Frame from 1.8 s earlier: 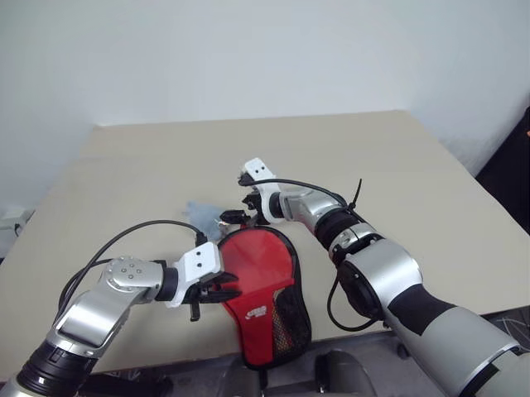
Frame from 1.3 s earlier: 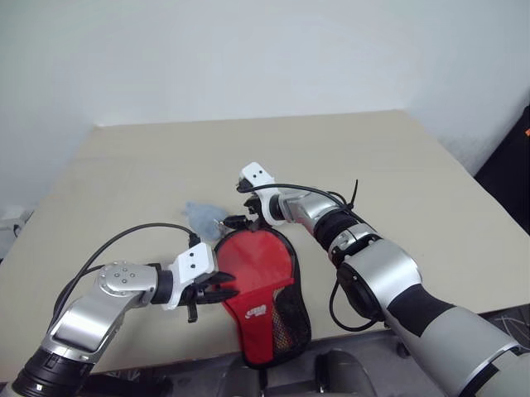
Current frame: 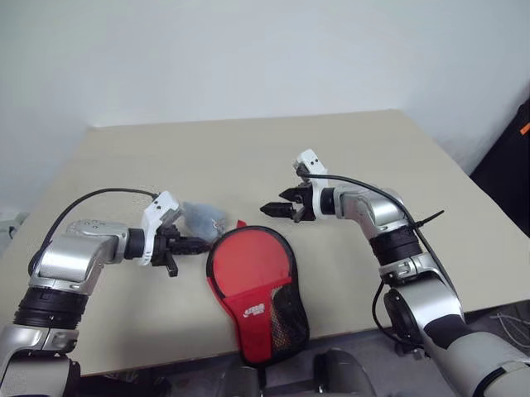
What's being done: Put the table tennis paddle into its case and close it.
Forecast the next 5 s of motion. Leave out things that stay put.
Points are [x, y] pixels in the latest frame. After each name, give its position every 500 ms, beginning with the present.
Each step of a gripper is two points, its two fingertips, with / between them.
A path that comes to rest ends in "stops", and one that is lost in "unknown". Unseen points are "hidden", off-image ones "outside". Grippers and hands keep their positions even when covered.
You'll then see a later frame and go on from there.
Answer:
red and black paddle case: [259, 289] [258, 289] [258, 288] [264, 288] [279, 292] [286, 296] stops
blue plush zipper charm: [204, 221] [204, 221] [204, 221] [207, 220] [222, 214] [233, 209] [228, 209] stops
left gripper: [212, 248]/[209, 242] [213, 254]/[210, 250] [218, 257]/[214, 257] [229, 254]/[225, 256] [252, 252]/[246, 254] [258, 250]/[252, 251] [250, 252]/[243, 242] [267, 264]/[258, 244] [280, 268]/[276, 254] stops
right gripper: [259, 209]/[278, 195] [261, 214]/[280, 200] [261, 217]/[281, 204] [262, 217]/[282, 204] [263, 215]/[283, 203] [264, 213]/[285, 201] [269, 208]/[291, 198] [274, 197]/[297, 190] [265, 193]/[288, 186] [240, 203]/[263, 194] [234, 218]/[255, 209]

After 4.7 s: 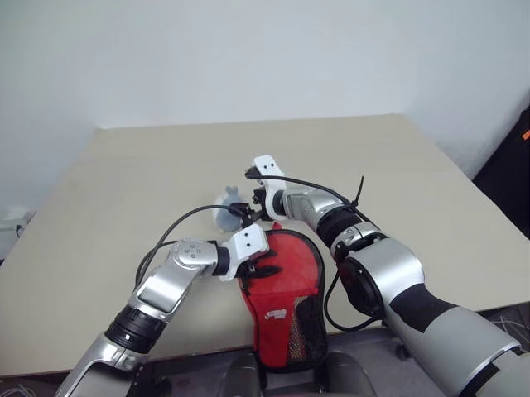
red and black paddle case: [283, 296] [282, 297] [282, 296] [283, 291] [283, 286] [283, 285] [283, 284] [294, 275] [307, 261] [309, 254] [310, 251]
blue plush zipper charm: [229, 210] [227, 211] [231, 211] [234, 209] [239, 208] [243, 208] [246, 208] [269, 203] [295, 192] [297, 184] [297, 181]
left gripper: [282, 269]/[277, 254] [280, 269]/[276, 255] [281, 268]/[276, 254] [283, 265]/[278, 251] [283, 264]/[277, 250] [282, 263]/[276, 250] [281, 262]/[275, 250] [283, 262]/[276, 250] [285, 260]/[280, 250] [303, 241]/[297, 233] [316, 235]/[310, 225]
right gripper: [230, 207]/[253, 198] [239, 225]/[257, 216] [245, 228]/[256, 223] [250, 226]/[258, 222] [255, 224]/[261, 220] [258, 222]/[263, 219] [260, 221]/[265, 218] [282, 212]/[286, 208] [308, 203]/[311, 200] [313, 195]/[317, 191] [314, 191]/[318, 187]

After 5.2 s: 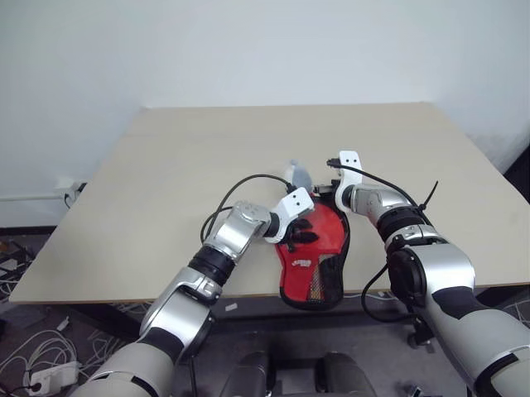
red and black paddle case: [311, 251] [314, 251] [318, 252] [325, 252] [338, 255] stops
blue plush zipper charm: [298, 180] [307, 179] [327, 180] [340, 186] [364, 195] [374, 198] [371, 198] [370, 199] [374, 202] [385, 207] [397, 213]
left gripper: [319, 237]/[313, 226] [324, 238]/[317, 228] [327, 241]/[320, 232] [330, 243]/[324, 234] [333, 245]/[327, 236] [332, 245]/[326, 237] [328, 243]/[323, 237] [334, 237]/[328, 230] [340, 232]/[333, 225] stops
right gripper: [314, 190]/[318, 187] [320, 190]/[324, 186] [335, 192]/[338, 189] [352, 200]/[354, 196] [374, 214]/[375, 210] [382, 206]/[386, 202] [383, 183]/[391, 179] [364, 187]/[374, 184] [361, 195]/[372, 192] [376, 203]/[385, 200] [390, 212]/[398, 208]

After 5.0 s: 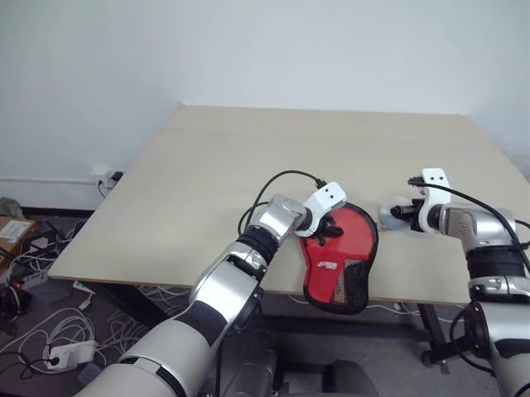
red and black paddle case: [339, 256] [346, 258] [349, 260] [348, 262] [346, 264] [344, 265] stops
blue plush zipper charm: [397, 213] [412, 226] [401, 268] [398, 274] [393, 273] [382, 289] [374, 304] [366, 319] [366, 346] [357, 320] [334, 329]
left gripper: [344, 232]/[336, 223] [348, 232]/[340, 224] [350, 234]/[342, 225] [355, 234]/[347, 226] [359, 235]/[352, 226] [361, 231]/[353, 223] [357, 236]/[350, 227] [353, 241]/[347, 232] stops
right gripper: [390, 212]/[398, 208] [403, 227]/[412, 222] [393, 272]/[404, 260] [392, 280]/[403, 266] [385, 278]/[396, 264] [375, 294]/[388, 280] [368, 311]/[381, 297] [361, 328]/[375, 313] [363, 357]/[377, 339] [360, 314]/[373, 289] [364, 265]/[377, 246]

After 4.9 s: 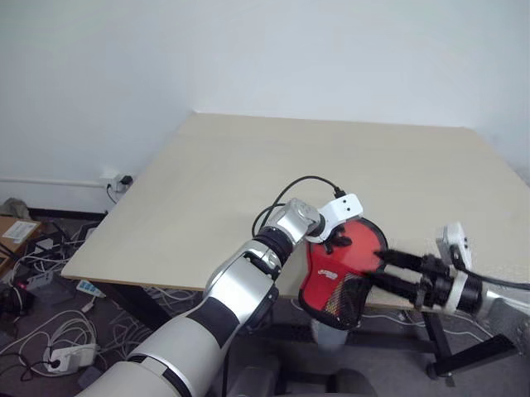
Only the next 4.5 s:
red and black paddle case: [342, 269] [343, 269] [343, 269] [340, 266] [341, 260] [347, 247] [354, 234] [358, 228] [353, 227] [344, 229]
blue plush zipper charm: [330, 328] [349, 332] [365, 323] [345, 352] [346, 342] [351, 332] [356, 322] [359, 318] [358, 318] [352, 317]
left gripper: [352, 242]/[345, 232] [349, 235]/[342, 227] [309, 223]/[301, 217] [297, 237]/[290, 229] [298, 240]/[291, 233] [296, 241]/[289, 234] [294, 241]/[287, 235] [293, 241]/[287, 236] [290, 238]/[284, 233] [249, 226]/[243, 221]
right gripper: [363, 274]/[373, 252] [370, 227]/[390, 222] [364, 235]/[373, 233] [372, 238]/[377, 236] [375, 238]/[380, 235] [382, 227]/[387, 225] [389, 216]/[393, 214] [391, 215]/[396, 204] [383, 202]/[389, 204] [359, 220]/[375, 215]

